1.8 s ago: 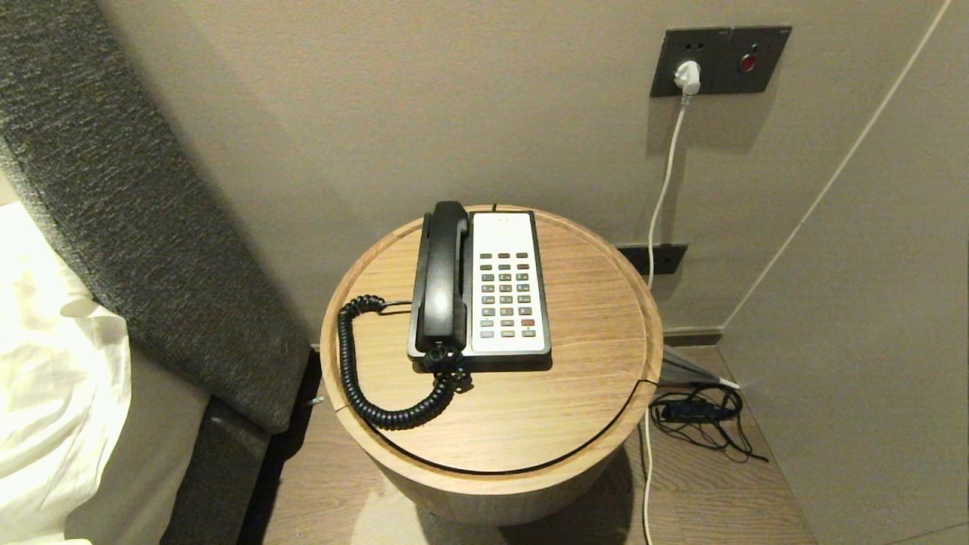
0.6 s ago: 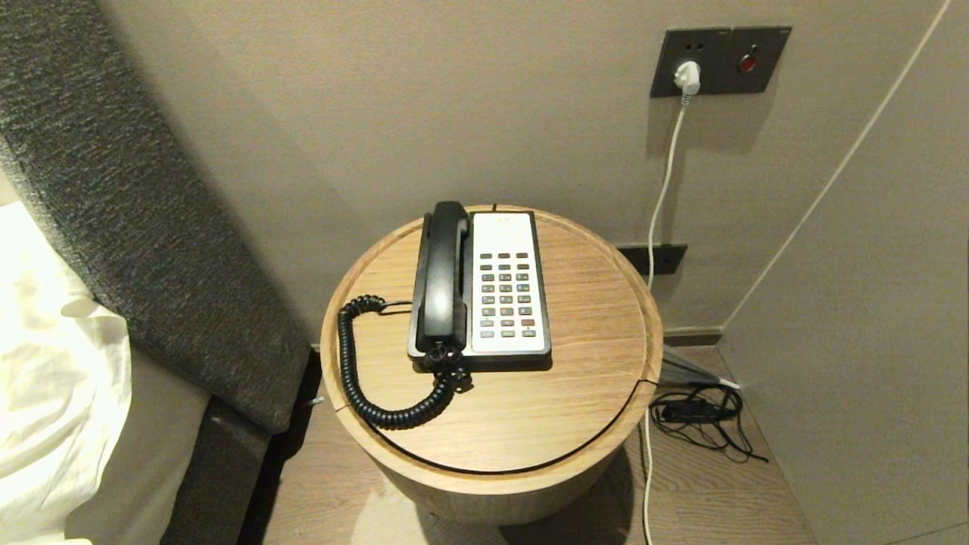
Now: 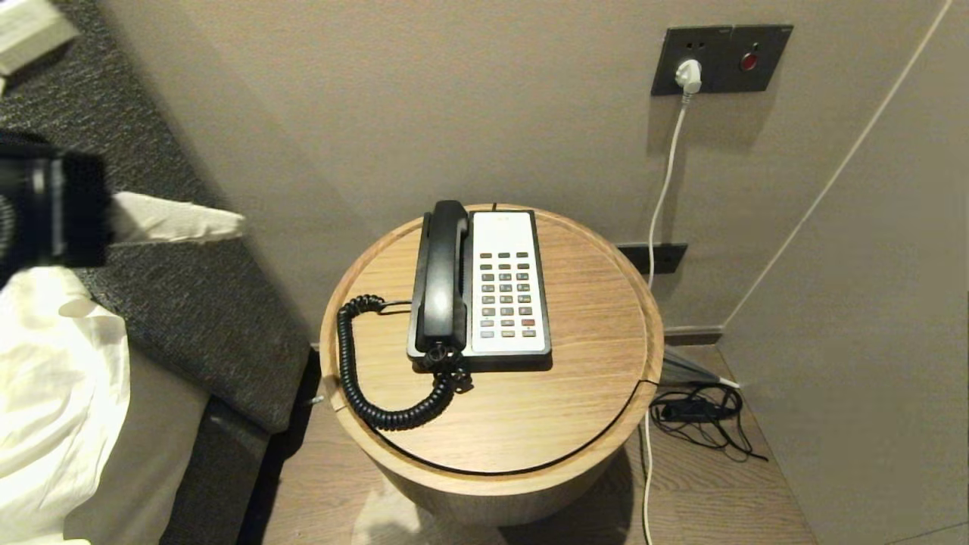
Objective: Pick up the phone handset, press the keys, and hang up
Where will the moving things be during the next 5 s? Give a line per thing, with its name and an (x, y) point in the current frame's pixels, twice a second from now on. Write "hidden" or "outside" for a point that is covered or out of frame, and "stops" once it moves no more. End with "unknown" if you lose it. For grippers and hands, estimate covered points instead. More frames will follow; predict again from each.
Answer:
robot's left gripper: (198, 209) (358, 207) (396, 218) (418, 241) (430, 241) (423, 232) (423, 246) (426, 242) (429, 245) (436, 251) (437, 255)

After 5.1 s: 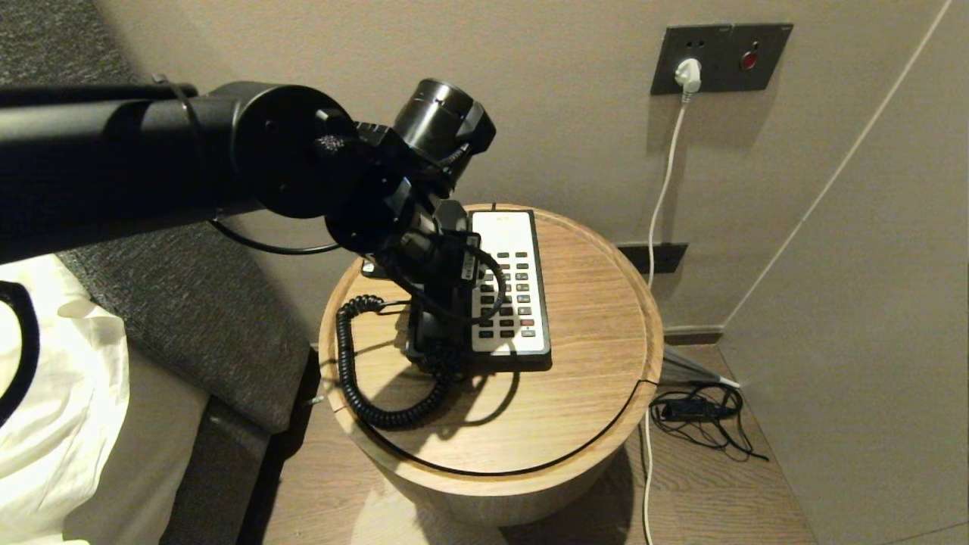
black phone handset: (444, 277) (441, 277) (430, 276) (398, 269) (330, 268) (234, 283) (194, 292) (183, 287) (173, 289) (164, 292) (163, 296)
robot's left gripper: (437, 256) (439, 258) (433, 254) (403, 236) (325, 225) (214, 246) (173, 244) (157, 243) (141, 242) (141, 250) (142, 259)
robot's right gripper: outside outside outside outside outside outside outside (766, 209) (569, 246) (532, 265) (519, 268)

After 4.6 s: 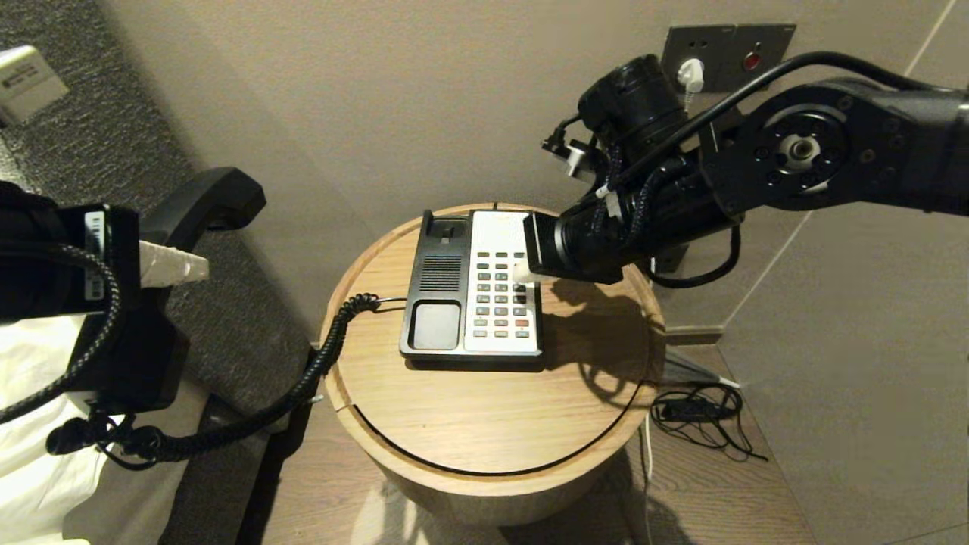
black phone handset: (162, 292) (164, 297) (165, 302) (167, 306) (168, 308) (168, 311) (168, 314) (168, 316) (153, 327) (149, 336) (147, 344)
robot's left gripper: (141, 251) (142, 260) (144, 265) (144, 265) (147, 266) (148, 269) (150, 274) (149, 276) (137, 284) (122, 299) (125, 309)
robot's right gripper: (527, 268) (518, 268) (514, 257) (523, 258) (527, 258) (526, 259) (523, 268) (525, 276) (536, 264) (537, 303) (527, 319)

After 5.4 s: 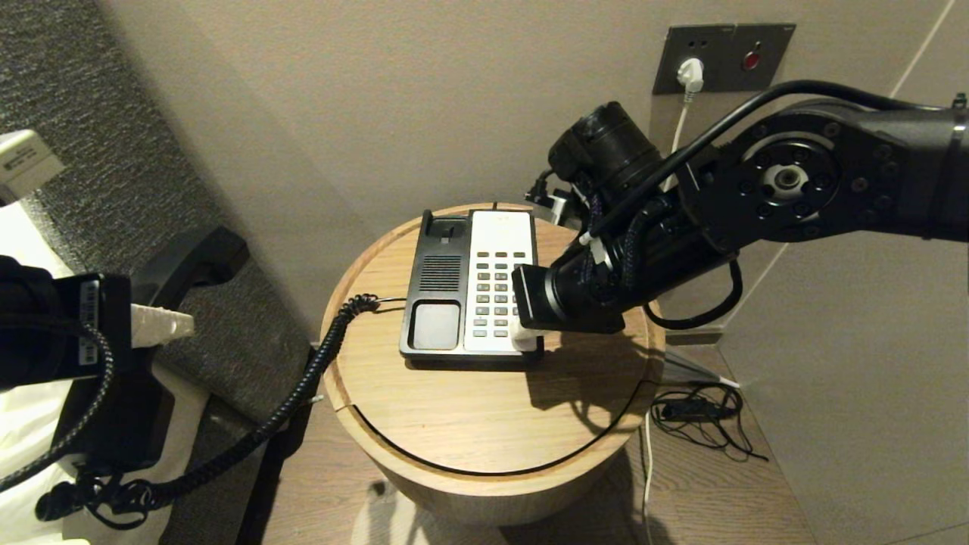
black phone handset: (145, 351) (145, 351) (145, 351) (146, 351) (148, 353) (154, 349) (192, 328) (305, 275) (375, 259) (413, 255) (424, 270)
robot's left gripper: (126, 311) (127, 312) (127, 311) (127, 312) (130, 316) (127, 316) (167, 292) (296, 241) (364, 229) (408, 226) (422, 244)
robot's right gripper: (521, 325) (522, 326) (523, 321) (523, 325) (528, 331) (536, 307) (596, 277) (931, 246) outside outside outside

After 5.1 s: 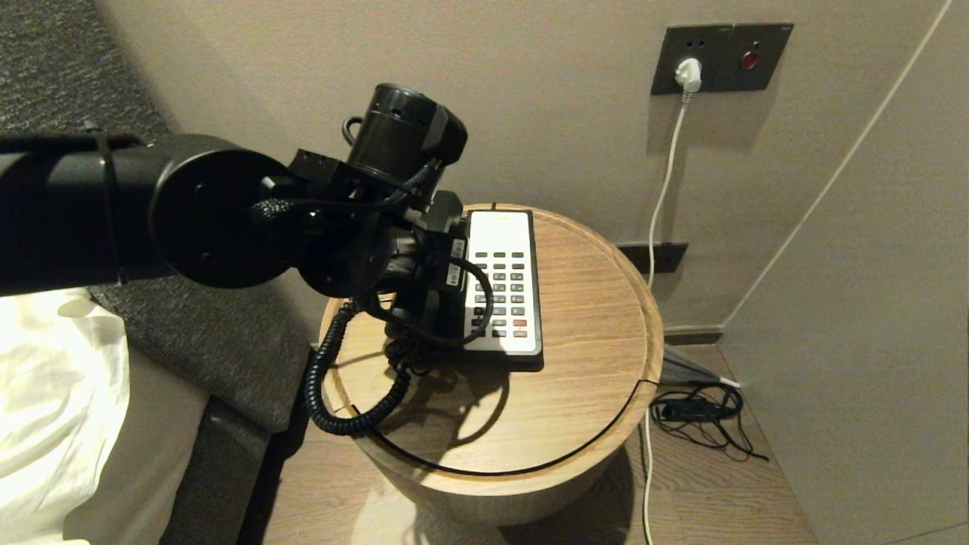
robot's left gripper: (422, 245) (429, 252) (432, 259) (433, 258) (426, 255) (420, 240) (426, 233) (433, 245) (438, 258) stops

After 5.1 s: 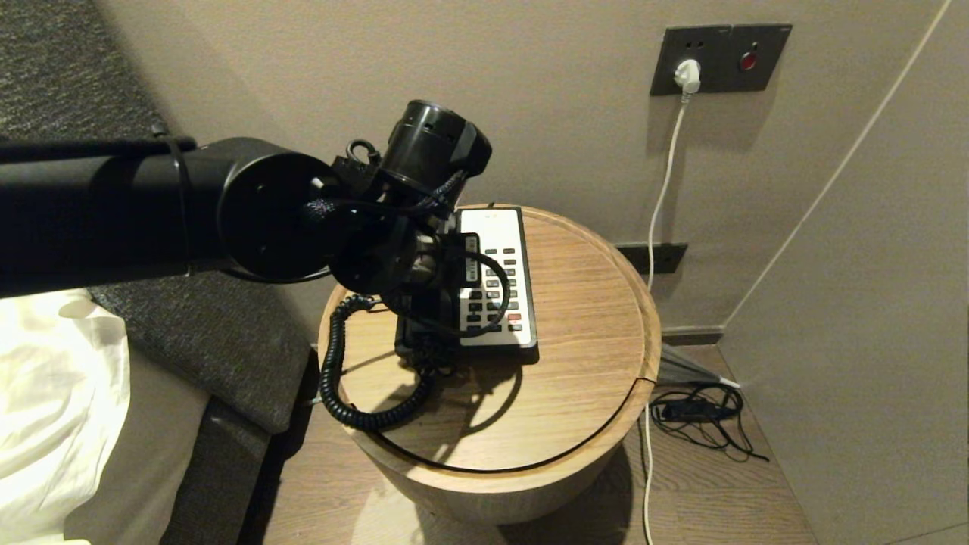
robot's left gripper: (438, 259) (421, 250) (359, 222) (179, 185) (97, 230) (123, 268) (133, 289) (135, 293) (137, 301) stops
robot's right gripper: outside outside outside outside (754, 263) (582, 301) (534, 321) (522, 316) stops

